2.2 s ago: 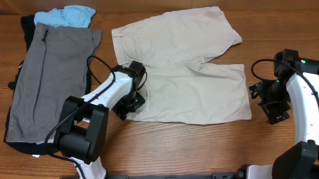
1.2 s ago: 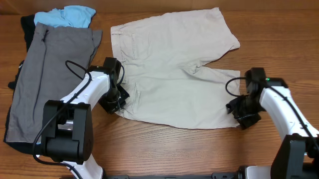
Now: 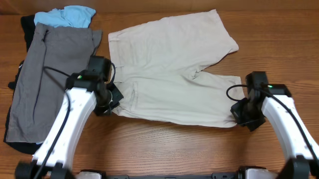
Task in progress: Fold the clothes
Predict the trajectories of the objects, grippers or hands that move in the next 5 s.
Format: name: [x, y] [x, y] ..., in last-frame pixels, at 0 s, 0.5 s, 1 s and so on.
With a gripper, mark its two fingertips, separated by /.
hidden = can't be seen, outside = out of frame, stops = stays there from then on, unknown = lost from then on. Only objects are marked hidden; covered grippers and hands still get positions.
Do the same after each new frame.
beige shorts: [172, 71] [173, 78] [175, 79] [175, 72] [172, 66] [172, 67] [173, 70] [174, 77] [173, 82] stops
robot's left gripper: [114, 105]/[114, 105] [108, 114]/[109, 113] [107, 109]/[108, 108] [107, 79]/[108, 78] [100, 63]/[100, 62] [102, 72]/[103, 72] [111, 100]/[111, 100] [116, 108]/[126, 105] [137, 115]/[144, 116] [147, 132]/[159, 139] [144, 139]/[159, 148]
robot's right gripper: [239, 122]/[239, 122] [255, 120]/[255, 120] [249, 84]/[249, 84] [236, 51]/[236, 51] [226, 36]/[226, 36] [227, 51]/[227, 51] [247, 76]/[248, 76] [248, 71]/[249, 72] stops

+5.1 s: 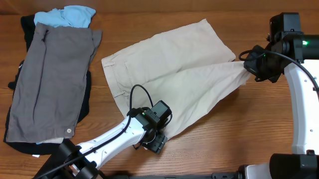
beige shorts: [173, 82] [173, 82] [174, 80] [186, 74] [192, 71] [190, 71] [179, 74] [177, 72] stops
robot's left gripper: [144, 140]/[159, 148] [144, 148]/[154, 153] [148, 145]/[148, 145] [138, 101]/[138, 101] [116, 95]/[116, 95] [123, 96]/[123, 96] [115, 82]/[115, 82] [112, 73]/[114, 73] [89, 69]/[112, 62] [106, 88]/[129, 83] [114, 90]/[135, 87]
robot's right gripper: [249, 69]/[251, 71] [249, 69]/[251, 71] [249, 68]/[250, 69] [261, 76]/[261, 77] [280, 90]/[281, 90] [251, 57]/[252, 57] [239, 41]/[240, 41] [217, 38]/[219, 38] [206, 37]/[225, 45] [213, 49]/[233, 56] [213, 49]/[233, 56]

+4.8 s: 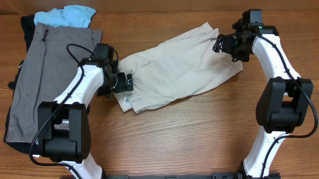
beige shorts: [175, 70] [174, 72] [173, 74] [170, 74] [164, 68] [164, 65] [187, 61] [180, 60] [158, 61] [147, 61] [148, 59]
robot's left gripper: [111, 92]/[132, 88] [117, 93]/[137, 89] [128, 89]/[130, 88] [112, 80]/[114, 79] [109, 64]/[111, 64] [121, 56]/[123, 55] [163, 49]/[165, 49] [142, 52]/[144, 52] [107, 49]/[109, 49] [105, 49]/[107, 49] [115, 45]/[117, 45]
robot's right gripper: [213, 49]/[233, 56] [213, 49]/[233, 56] [216, 51]/[229, 56] [217, 58]/[217, 58] [210, 59]/[211, 59] [209, 68]/[209, 68] [210, 69]/[210, 69] [210, 68]/[210, 68] [205, 60]/[205, 60] [194, 61]/[194, 61] [193, 69]/[193, 69]

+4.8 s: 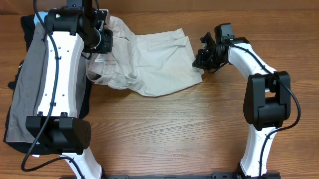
beige shorts: [147, 61] [154, 59] [167, 58] [171, 58] [171, 58] [170, 58] [170, 58] [170, 58] [170, 58] [170, 58] [165, 58]
robot's left gripper: [108, 48]/[110, 48] [134, 37]/[136, 37] [182, 43]/[191, 43] [168, 38]/[190, 36] [132, 25]/[158, 25] [106, 26]/[131, 23] [106, 28]/[131, 25] [100, 30]/[126, 27] stops
robot's right gripper: [193, 65]/[193, 65] [193, 70]/[193, 70] [193, 70]/[193, 70] [195, 70]/[195, 70] [202, 51]/[213, 54] [176, 54]/[189, 52] [191, 58]/[192, 58] [194, 60]/[215, 60] [193, 50]/[212, 54] [188, 58]/[202, 61] [185, 62]/[188, 62]

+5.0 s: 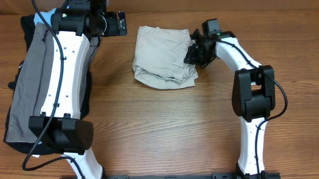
beige shorts: [165, 58] [190, 51] [257, 38] [276, 39] [280, 39] stops
robot's right gripper: [185, 62]/[187, 62] [199, 52]/[199, 52] [272, 54]/[272, 55] [286, 57]/[285, 58] [296, 53]/[292, 68] [318, 28]/outside [256, 34]/[276, 46] [215, 43]/[236, 47] [226, 33]/[252, 33] [228, 84]/[254, 81] [230, 101]/[255, 99]

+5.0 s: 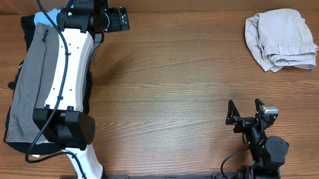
robot's left gripper: [102, 24]/[127, 20] [102, 24]/[127, 20] [102, 24]/[127, 20] [102, 24]/[127, 20] [97, 15]/[123, 12] [78, 38]/[108, 38] [84, 90]/[112, 91] [82, 100]/[109, 100] [82, 106]/[108, 104] stops

